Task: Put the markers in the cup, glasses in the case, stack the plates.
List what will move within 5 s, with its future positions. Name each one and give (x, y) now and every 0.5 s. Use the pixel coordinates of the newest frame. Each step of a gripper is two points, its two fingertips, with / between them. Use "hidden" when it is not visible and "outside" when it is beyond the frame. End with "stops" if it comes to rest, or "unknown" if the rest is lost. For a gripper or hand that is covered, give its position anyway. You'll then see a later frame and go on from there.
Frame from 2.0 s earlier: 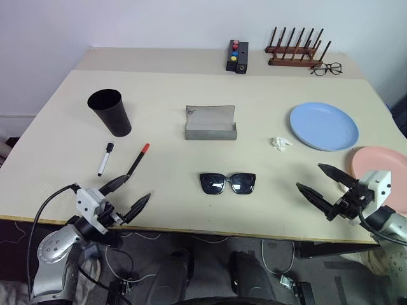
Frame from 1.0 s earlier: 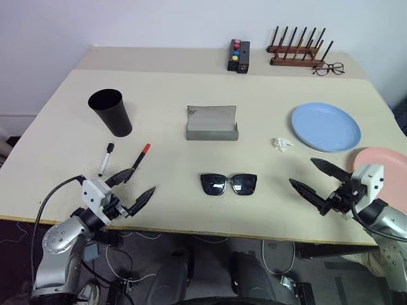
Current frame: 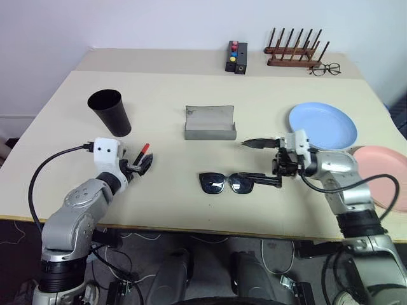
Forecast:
black marker with red cap: (137, 163) (135, 163) (134, 163) (136, 163) (141, 147) (122, 81) (95, 70) (69, 58) (66, 57) (71, 56) (75, 57)
pink plate: (389, 179) (386, 178) (385, 177) (385, 177) (385, 177) (385, 177) (385, 177) (385, 177) (385, 177) (385, 177) (382, 175)
left gripper: (125, 149)/(153, 154) (122, 151)/(149, 157) (122, 154)/(147, 162) (129, 157)/(148, 163) (140, 144)/(146, 146) (119, 83)/(124, 82) (93, 71)/(98, 70) (68, 59)/(71, 58) (65, 58)/(68, 56) (70, 56)/(74, 55) (74, 57)/(78, 56)
right gripper: (242, 144)/(238, 174) (233, 145)/(231, 174) (229, 147)/(228, 174) (232, 145)/(230, 173) (231, 142)/(229, 170) (230, 131)/(226, 160) (227, 120)/(220, 149) (223, 108)/(214, 137) (220, 100)/(211, 124) (220, 93)/(211, 118) (219, 94)/(209, 118)

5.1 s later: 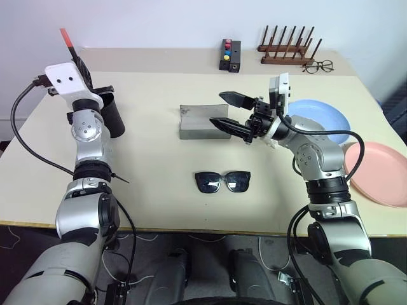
black marker with red cap: (76, 57) (111, 111) (105, 113) (100, 112) (104, 112) (108, 112) stops
white marker with black cap: hidden hidden hidden (92, 164) (95, 162) (97, 161) (95, 161) (113, 161) (116, 113) (98, 48) (79, 40)
pink plate: (381, 174) (381, 174) (377, 171) (373, 168) (376, 170) stops
left gripper: (74, 58)/(79, 57) (59, 66)/(96, 61) (87, 93)/(116, 99) (118, 137)/(138, 154) (96, 147)/(120, 156) (74, 158)/(102, 159) (91, 158)/(97, 158) (111, 159)/(118, 159) (114, 109)/(119, 110) (95, 44)/(100, 43) (75, 36)/(80, 34)
right gripper: (219, 94)/(209, 119) (219, 95)/(209, 119) (221, 104)/(213, 128) (225, 114)/(217, 139) (218, 121)/(212, 146) (211, 128)/(207, 154) (212, 127)/(207, 153) (214, 126)/(208, 152) (217, 118)/(210, 144) (221, 106)/(211, 134) (216, 109)/(207, 137)

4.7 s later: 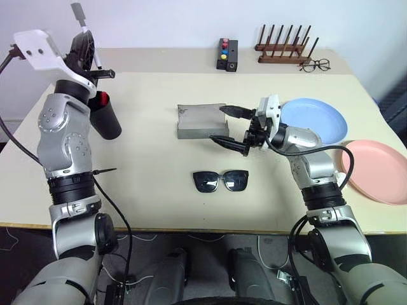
white marker with black cap: (88, 36) (73, 42) (59, 47) (63, 58) (80, 73) hidden hidden hidden hidden hidden hidden
left gripper: (84, 32)/(89, 30) (69, 38)/(74, 37) (54, 44)/(60, 43) (58, 55)/(64, 54) (75, 69)/(81, 68) (101, 62)/(116, 69) (132, 50)/(157, 68) (176, 91)/(187, 116) (188, 108)/(195, 131) (193, 116)/(198, 137) (192, 123)/(194, 135)
right gripper: (219, 108)/(209, 137) (215, 109)/(206, 138) (210, 110)/(202, 139) (210, 109)/(201, 139) (211, 108)/(202, 137) (226, 111)/(215, 139) (242, 115)/(229, 140) (269, 130)/(253, 151) (278, 133)/(259, 156) (287, 141)/(266, 163) (294, 147)/(273, 169)

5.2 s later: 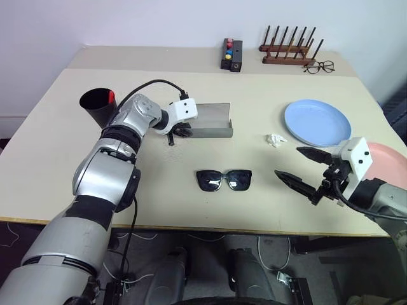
gray glasses case: (207, 121) (206, 126) (214, 139) (214, 140) (211, 139) (209, 139) (211, 139) (213, 139) stops
left gripper: (191, 127)/(193, 133) (192, 136)/(194, 141) (194, 148)/(196, 153) (195, 149)/(197, 154) (192, 147)/(195, 152) (197, 139)/(196, 161) (209, 144)/(207, 166) (221, 153)/(221, 173) (228, 158)/(228, 178) (230, 164)/(228, 184) (232, 172)/(230, 192)
right gripper: (296, 148)/(274, 170) (295, 147)/(273, 170) (293, 144)/(271, 167) (293, 143)/(271, 165) (291, 142)/(269, 165) (290, 142)/(268, 165) (298, 147)/(278, 174) (307, 153)/(290, 186) (306, 160)/(293, 196) (305, 163)/(292, 198) (305, 166)/(292, 200)

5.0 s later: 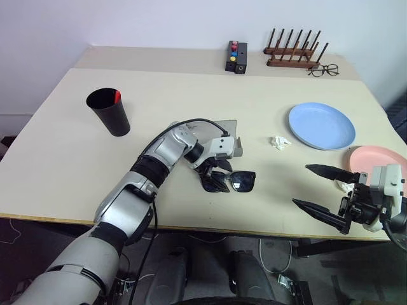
gray glasses case: (214, 139) (214, 139) (214, 139) (216, 139) (214, 140) (214, 141) (214, 142) (214, 142) (214, 143) (215, 152) (216, 154)
black sunglasses: (228, 181) (234, 179) (250, 124) (212, 129) (220, 141) (217, 143) (216, 144) (215, 144) (215, 144) hidden hidden
left gripper: (232, 172)/(230, 192) (237, 174)/(236, 180) (249, 118)/(250, 124) (214, 125)/(214, 130) (222, 139)/(222, 145) (218, 132)/(218, 138) (212, 109)/(213, 113) (206, 105)/(207, 109) (204, 118)/(205, 122) (207, 139)/(209, 142) (231, 116)/(232, 119)
right gripper: (305, 166)/(292, 200) (305, 166)/(291, 200) (301, 158)/(287, 190) (290, 154)/(277, 186) (290, 156)/(277, 187) (292, 155)/(278, 186) (293, 151)/(279, 183) (304, 153)/(287, 180) (319, 161)/(300, 184) (320, 162)/(300, 184) (340, 151)/(311, 165)

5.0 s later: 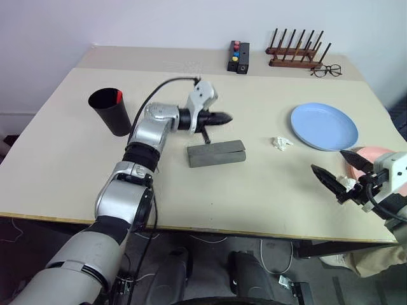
pink plate: (387, 179) (387, 179) (387, 179) (387, 179) (389, 173) (393, 165) (377, 112) (339, 111) (323, 120) (324, 122) (324, 123)
left gripper: (231, 116)/(232, 119) (272, 128)/(282, 156) (279, 127)/(290, 155) (273, 126)/(286, 153) (270, 126)/(283, 152) (270, 127)/(283, 153) (269, 128)/(283, 152) (259, 122)/(277, 145) (251, 125)/(267, 148) (253, 139)/(262, 165) (254, 148)/(259, 176)
right gripper: (340, 151)/(311, 165) (394, 160)/(358, 166) (384, 158)/(352, 162) (364, 151)/(334, 155) (361, 154)/(342, 157) (364, 159)/(359, 161) (349, 114)/(345, 116) (321, 115)/(311, 122) (322, 134)/(303, 147) (343, 159)/(321, 172) (352, 178)/(329, 189)

